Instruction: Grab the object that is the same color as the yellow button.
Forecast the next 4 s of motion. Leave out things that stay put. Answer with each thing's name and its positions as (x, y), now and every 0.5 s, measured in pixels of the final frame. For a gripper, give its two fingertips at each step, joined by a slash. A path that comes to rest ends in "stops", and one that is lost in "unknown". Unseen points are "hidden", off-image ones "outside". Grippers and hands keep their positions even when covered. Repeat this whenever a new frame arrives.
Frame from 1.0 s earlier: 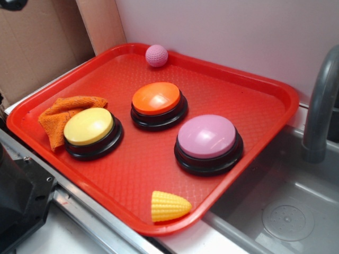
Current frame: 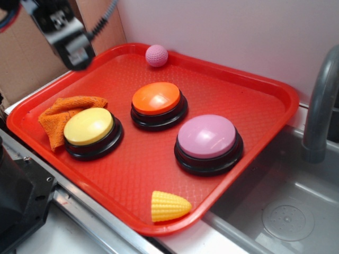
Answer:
yellow toy corn: (169, 206) (169, 206) (169, 206) (169, 206) (169, 205) (169, 204) (169, 202) (165, 197) (152, 190)
robot's right gripper: (65, 42)/(83, 64) (135, 104)/(152, 140) (155, 167)/(166, 208) (154, 192)/(167, 236) (148, 191)/(162, 232) (149, 190)/(163, 230) (169, 191)/(175, 228) (175, 198)/(179, 226) (142, 157)/(154, 179)

